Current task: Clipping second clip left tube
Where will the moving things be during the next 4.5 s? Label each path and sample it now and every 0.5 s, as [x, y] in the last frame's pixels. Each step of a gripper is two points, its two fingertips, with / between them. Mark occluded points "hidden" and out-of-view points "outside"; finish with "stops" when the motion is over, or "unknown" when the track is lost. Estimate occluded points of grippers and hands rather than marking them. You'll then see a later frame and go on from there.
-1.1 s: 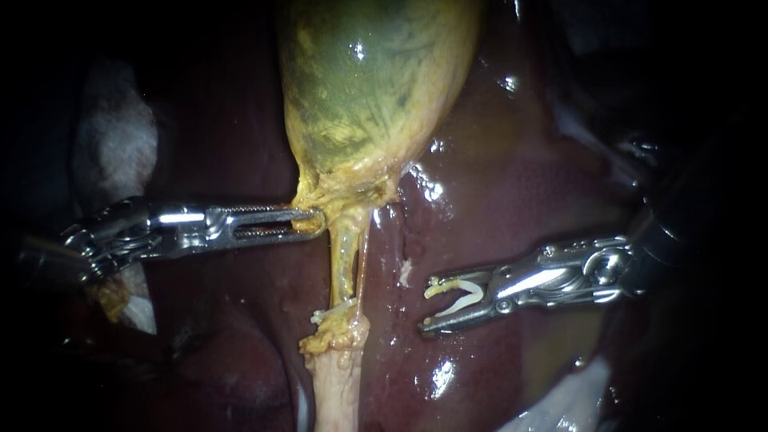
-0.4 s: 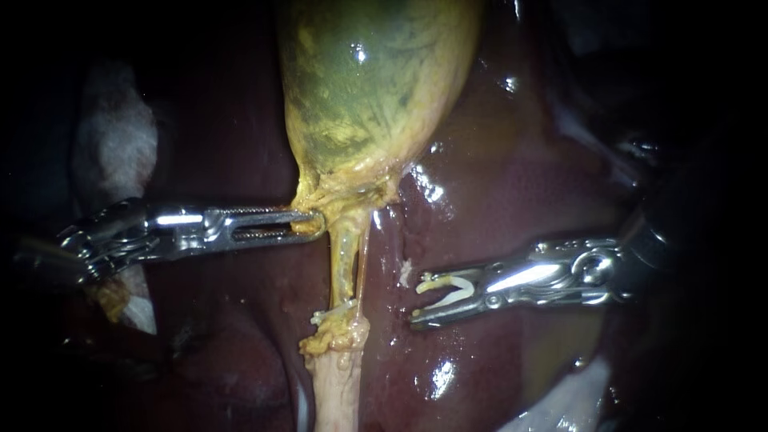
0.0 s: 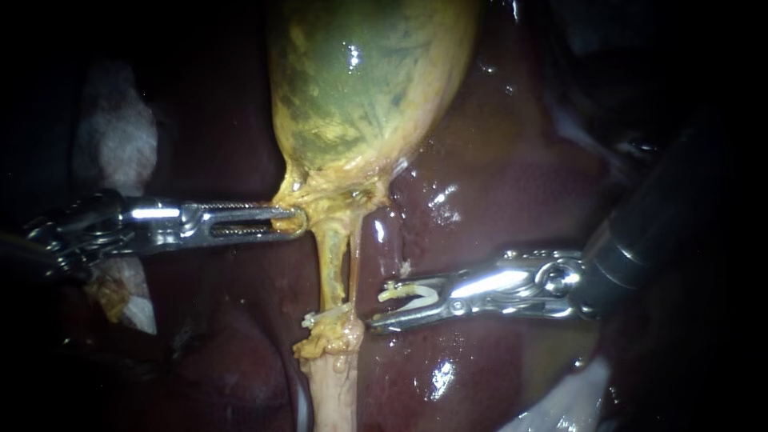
white surgical clip: [410, 299] [358, 290] [362, 283] [374, 279] [375, 274] [378, 269] [358, 280] [360, 278] [344, 288] [334, 293]
right gripper: [385, 287]/[367, 326] [335, 280]/[310, 318] [338, 271]/[323, 306] [354, 268]/[334, 300] [354, 264]/[333, 295] [356, 260]/[335, 292] [336, 270]/[318, 301] [338, 270]/[323, 301] [323, 281]/[306, 308] [316, 284]/[295, 312]

